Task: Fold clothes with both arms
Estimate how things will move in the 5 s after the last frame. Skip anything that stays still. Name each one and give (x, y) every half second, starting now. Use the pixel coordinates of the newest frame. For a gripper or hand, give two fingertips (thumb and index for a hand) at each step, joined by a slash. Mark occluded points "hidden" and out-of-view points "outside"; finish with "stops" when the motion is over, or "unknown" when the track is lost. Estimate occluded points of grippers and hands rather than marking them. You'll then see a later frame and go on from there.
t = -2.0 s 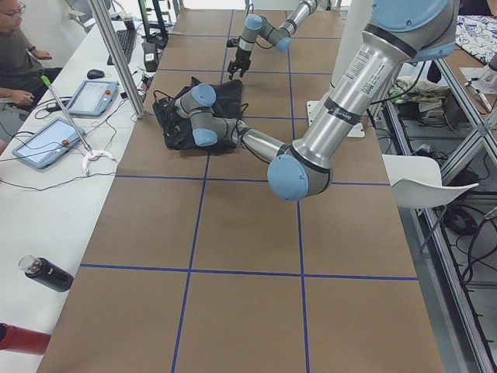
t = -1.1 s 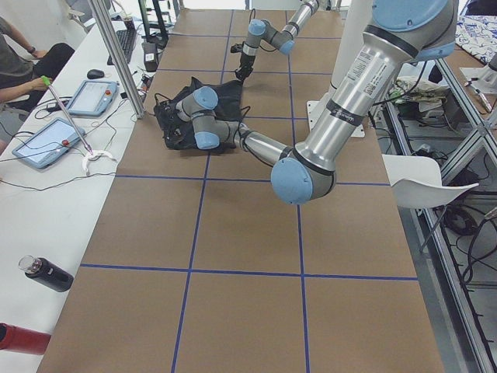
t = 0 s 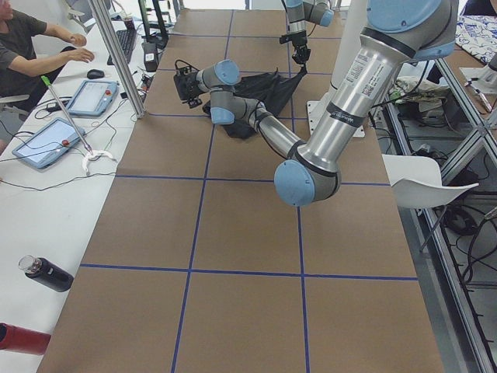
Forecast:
black garment: (253, 102) (258, 103) (262, 103) (262, 103) (262, 103) (262, 103) (262, 103) (258, 104) (239, 111) (223, 118) (221, 119)
human hand on the left: (87, 51)/(94, 57) (94, 54)/(101, 56) (99, 55)/(106, 56) stops
human hand on the right: (79, 42)/(85, 44) (91, 46)/(96, 49) (99, 50)/(105, 52) stops
robot's left gripper: (185, 101)/(178, 80) (211, 102)/(203, 84) (240, 124)/(233, 112) (247, 131)/(242, 121) (250, 139)/(245, 131) (251, 139)/(246, 131) (250, 137)/(247, 131) (238, 132)/(238, 131) (193, 126)/(193, 126) (167, 121)/(167, 120) (174, 132)/(175, 120)
robot's right gripper: (306, 72)/(306, 72) (300, 72)/(307, 68) (260, 65)/(273, 64) (248, 67)/(261, 67) (247, 68)/(259, 67) (247, 69)/(259, 68) (247, 69)/(259, 68) (246, 68)/(259, 67) (246, 67)/(258, 67) (244, 68)/(257, 67) (236, 76)/(248, 77)

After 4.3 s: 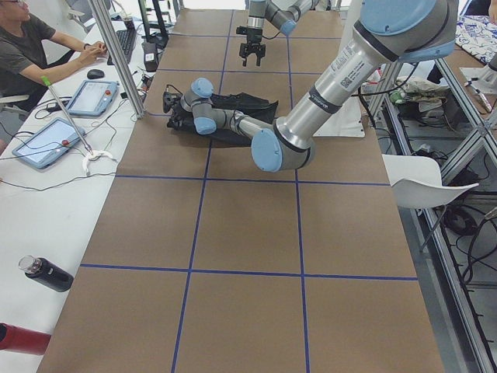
robot's left gripper: (174, 122)/(174, 122) (167, 126)/(167, 119) (186, 140)/(188, 121) (196, 148)/(198, 128) (198, 151)/(200, 131) stops
robot's right gripper: (245, 67)/(257, 66) (239, 70)/(252, 70) (240, 89)/(250, 87) (255, 103)/(256, 97) (261, 110)/(257, 103) (259, 113)/(256, 107) (256, 107)/(256, 107) (267, 98)/(267, 98) (265, 98)/(264, 93) (264, 97)/(266, 89) (260, 95)/(270, 93)

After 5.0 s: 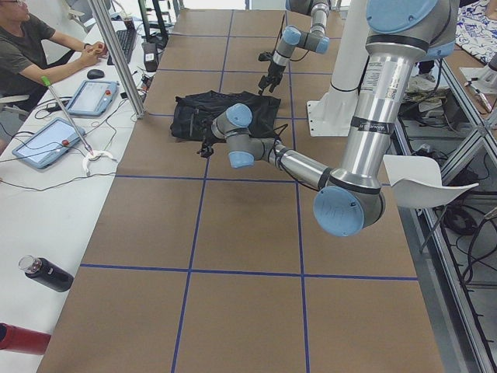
robot's left gripper: (199, 152)/(200, 132) (199, 152)/(200, 132) (198, 152)/(200, 132) (199, 154)/(200, 134) (199, 154)/(200, 135) (200, 151)/(201, 131) (226, 136)/(220, 115) (266, 135)/(257, 118) (282, 134)/(273, 122) (284, 136)/(276, 127) (284, 137)/(277, 129)
robot's right gripper: (260, 95)/(271, 93) (264, 100)/(275, 98) (266, 102)/(274, 100) (269, 102)/(270, 102) (268, 99)/(268, 99) (270, 94)/(270, 94) stops

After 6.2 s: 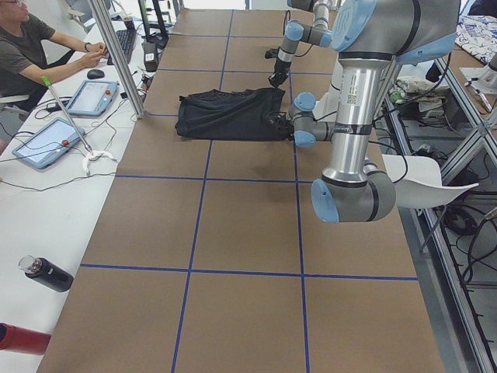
black garment: (231, 116) (233, 115) (235, 114) (238, 113) (247, 110) (248, 109) (241, 111) (233, 113) (228, 114) stops
robot's left gripper: (284, 139)/(278, 132) (281, 133)/(281, 133) (283, 126)/(283, 126) (289, 118)/(289, 118) (298, 102)/(298, 102) (270, 91)/(270, 91) (228, 104)/(228, 104) (208, 110)/(208, 110) (186, 122)/(185, 121) (179, 132)/(170, 117) (189, 137)/(185, 118)
robot's right gripper: (273, 92)/(273, 92) (273, 92)/(273, 92) (273, 92)/(274, 92) (279, 85)/(280, 85) (289, 75)/(289, 75) (271, 69)/(271, 69) (245, 72)/(245, 72) (226, 79)/(226, 79) (207, 85)/(211, 85) (186, 79)/(200, 77) (194, 71)/(205, 67)

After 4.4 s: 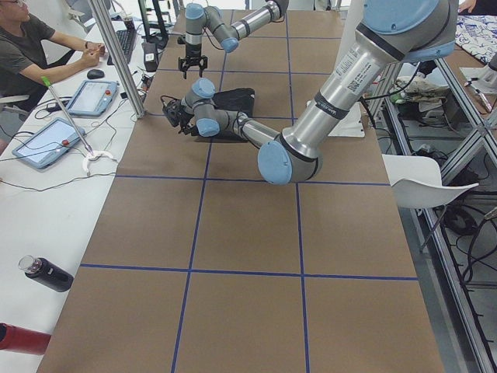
robot's left gripper: (179, 132)/(170, 118) (188, 136)/(182, 117) (193, 161)/(198, 142) (192, 213)/(206, 195) (216, 263)/(231, 241) (222, 264)/(233, 238) (225, 266)/(236, 240) (222, 255)/(233, 229) (224, 256)/(234, 229) (222, 251)/(233, 225) (222, 249)/(233, 223)
robot's right gripper: (187, 80)/(200, 78) (192, 72)/(205, 69) (204, 55)/(210, 49) (222, 36)/(222, 29) (242, 23)/(241, 17) (246, 21)/(245, 15) stops

